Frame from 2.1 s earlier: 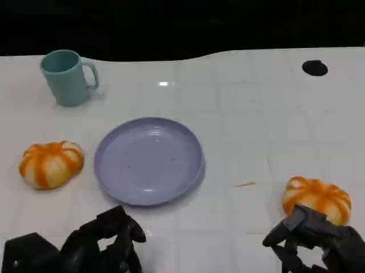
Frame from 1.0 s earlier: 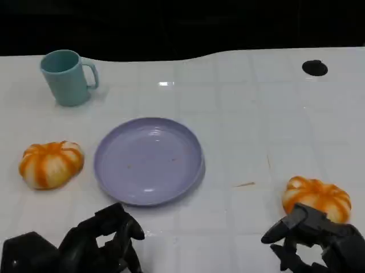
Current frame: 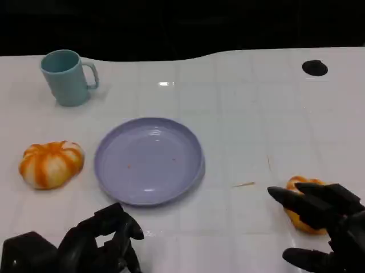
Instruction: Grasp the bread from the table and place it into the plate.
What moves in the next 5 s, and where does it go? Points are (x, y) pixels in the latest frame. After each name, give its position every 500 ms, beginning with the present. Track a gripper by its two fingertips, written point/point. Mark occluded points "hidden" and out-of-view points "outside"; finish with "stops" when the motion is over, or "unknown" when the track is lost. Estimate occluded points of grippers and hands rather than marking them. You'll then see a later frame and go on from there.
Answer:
orange striped bread bun: (317, 205) (317, 205) (317, 205) (317, 205) (317, 205) (317, 204) (317, 198) (319, 188) (318, 185) (298, 171) (250, 146)
left gripper: (125, 223)/(141, 238) (126, 222)/(142, 239) (128, 223)/(144, 239) (129, 223)/(145, 239) stops
right gripper: (283, 255)/(269, 190) (302, 259)/(279, 184) (311, 250)/(286, 180) (308, 243)/(283, 178) (302, 242)/(274, 178) (308, 243)/(280, 185) (314, 229)/(286, 179) (309, 212)/(291, 176) (305, 207)/(291, 176) (288, 194)/(270, 162) (240, 169)/(222, 140)

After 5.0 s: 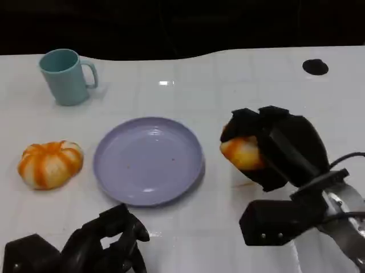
orange striped bread bun: (250, 146) (210, 140) (178, 141) (160, 156) (145, 178) stops
right gripper: (240, 169)/(222, 140) (200, 164)/(182, 136) (171, 164)/(151, 135) (160, 177)/(134, 134) (151, 181)/(129, 120) (165, 190)/(140, 126) (196, 212)/(171, 162) (225, 231)/(206, 216) (260, 250)/(248, 252) (270, 250)/(258, 251) (280, 250)/(268, 249)

